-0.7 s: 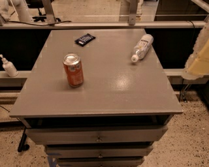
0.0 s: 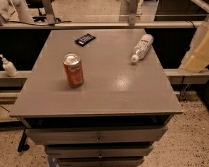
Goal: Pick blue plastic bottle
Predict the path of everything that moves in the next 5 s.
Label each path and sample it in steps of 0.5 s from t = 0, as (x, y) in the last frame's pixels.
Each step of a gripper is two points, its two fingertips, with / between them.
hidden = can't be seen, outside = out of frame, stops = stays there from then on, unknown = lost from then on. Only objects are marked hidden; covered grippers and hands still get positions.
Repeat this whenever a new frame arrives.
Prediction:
robot gripper with yellow fingers: (180, 70)/(207, 0) (169, 65)/(189, 0) (160, 62)/(173, 0) (160, 59)/(166, 4) (159, 58)/(161, 8) (159, 58)/(156, 11) (157, 57)/(149, 14) (156, 56)/(139, 20) (154, 56)/(134, 27) (150, 55)/(135, 36) (147, 53)/(137, 40)

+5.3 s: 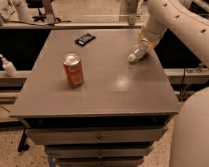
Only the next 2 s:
clear plastic water bottle: (142, 47) (142, 48) (140, 47) (135, 46) (128, 46)
robot gripper with yellow fingers: (147, 52)/(138, 42) (147, 52)/(138, 42) (145, 52)/(136, 40) (139, 54)/(130, 40) (132, 56)/(121, 39)

